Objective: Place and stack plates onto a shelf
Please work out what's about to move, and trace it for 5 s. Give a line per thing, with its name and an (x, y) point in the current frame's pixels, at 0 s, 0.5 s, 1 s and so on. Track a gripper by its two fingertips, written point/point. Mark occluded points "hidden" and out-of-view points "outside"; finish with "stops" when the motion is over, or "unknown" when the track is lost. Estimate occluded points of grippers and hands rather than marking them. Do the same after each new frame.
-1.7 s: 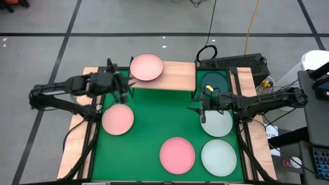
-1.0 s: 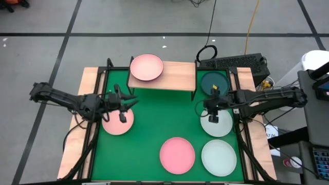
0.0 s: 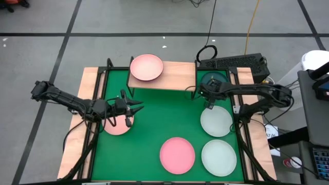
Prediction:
dark teal plate: (215, 85) (216, 84) (219, 77) (201, 63) (166, 54) (150, 57) (147, 64) stops
robot's left gripper: (143, 103)/(144, 107) (144, 103)/(144, 107) (144, 103)/(144, 107) (136, 90)/(138, 94) (130, 76)/(132, 79) (125, 70)/(127, 72) (127, 71)/(129, 73) (128, 72)/(130, 74) (133, 81)/(134, 83) (143, 91)/(144, 94) (136, 112)/(137, 115)
robot's right gripper: (208, 95)/(210, 92) (210, 94)/(211, 92) (214, 90)/(214, 90) (199, 73)/(199, 73) (165, 71)/(165, 70) (151, 74)/(151, 74) (150, 76)/(150, 73) (152, 81)/(152, 75) (179, 102)/(179, 95) (200, 122)/(200, 116) (197, 126)/(196, 120)

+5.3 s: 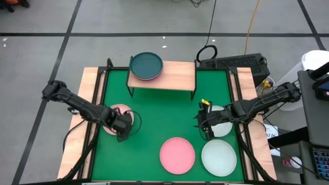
light pink plate: (118, 119) (118, 119) (117, 119) (117, 118) (125, 118) (152, 110) (170, 74) (176, 68) (181, 71) stops
robot's left gripper: (124, 126)/(125, 128) (126, 133)/(126, 136) (123, 130)/(124, 132) (124, 130)/(124, 133) (129, 135)/(129, 135) (150, 127)/(150, 127) (164, 89)/(164, 89) (166, 81)/(166, 82) (171, 82)/(171, 82) stops
robot's right gripper: (193, 125)/(192, 119) (189, 124)/(188, 117) (189, 124)/(188, 117) (189, 124)/(188, 117) (189, 123)/(188, 116) (196, 119)/(195, 112) (203, 114)/(202, 106) (203, 113)/(202, 105) stops

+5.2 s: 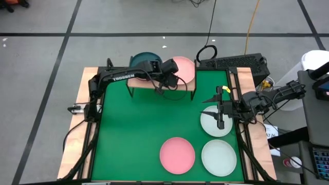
white plate: (216, 121) (216, 121) (216, 121) (216, 121) (216, 121) (215, 119) (208, 112) (196, 109) (186, 86) (180, 68) (179, 68)
robot's left gripper: (171, 80)/(170, 82) (169, 79)/(168, 81) (155, 87)/(155, 89) (155, 102)/(155, 102) stops
robot's right gripper: (201, 111)/(201, 103) (201, 111)/(201, 103) (199, 110)/(199, 102) (203, 124)/(203, 119) (203, 132)/(203, 127) (203, 130)/(204, 125) (202, 127)/(203, 127) (198, 124)/(198, 124) (187, 101)/(187, 101) (179, 80)/(179, 80) (177, 81)/(177, 79)

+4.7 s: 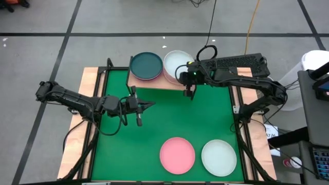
bright pink plate: (177, 156) (177, 156) (177, 156) (177, 156) (177, 156) (177, 156) (178, 155) (178, 135) (174, 91) (176, 68) (181, 64)
robot's left gripper: (155, 103)/(155, 103) (155, 103)/(155, 103) (155, 103)/(155, 103) (161, 129)/(161, 129) (166, 153)/(163, 158) (166, 164)/(162, 168) (166, 161)/(162, 165) (169, 153)/(168, 153) (166, 104)/(166, 104) (166, 78)/(166, 78) (171, 77)/(171, 77)
robot's right gripper: (178, 79)/(178, 79) (178, 83)/(178, 80) (182, 98)/(182, 95) (191, 107)/(191, 104) (192, 106)/(191, 103) (192, 110)/(192, 106) (192, 112)/(192, 108) (195, 115)/(194, 112) (202, 113)/(201, 109) (202, 112)/(201, 109) (200, 107)/(200, 104)

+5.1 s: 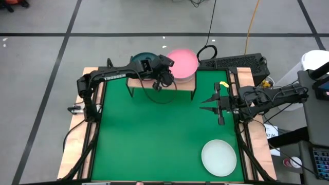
white plate: (219, 158) (219, 158) (219, 158) (219, 158) (219, 158) (218, 158) (206, 149) (185, 110) (180, 71) (177, 64) (178, 65)
robot's left gripper: (172, 76)/(171, 77) (170, 74)/(169, 76) (167, 74)/(166, 79) (156, 93)/(156, 93) (154, 105)/(154, 106) (154, 109)/(154, 109) (154, 109)/(154, 109) (150, 104)/(150, 104) (141, 91)/(141, 92) stops
robot's right gripper: (200, 107)/(200, 104) (200, 107)/(200, 104) (201, 111)/(201, 108) (206, 132)/(206, 129) (216, 142)/(215, 139) (218, 143)/(218, 140) (210, 140)/(210, 140) (191, 98)/(191, 98) (194, 55)/(194, 55) (188, 55)/(188, 55) (189, 53)/(191, 51)

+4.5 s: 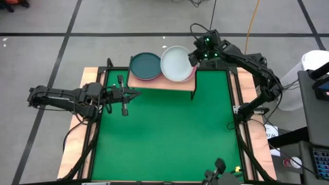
robot's left gripper: (142, 93)/(142, 93) (142, 93)/(142, 94) (131, 91)/(131, 91) (124, 90)/(124, 91) (115, 88)/(115, 89) (118, 92)/(118, 92) stops
robot's right gripper: (188, 55)/(188, 55) (189, 53)/(191, 51) (199, 54)/(201, 50) (208, 77)/(209, 73) (215, 85)/(216, 80) (220, 90)/(221, 86) (215, 90)/(216, 87) (207, 95)/(208, 92) stops

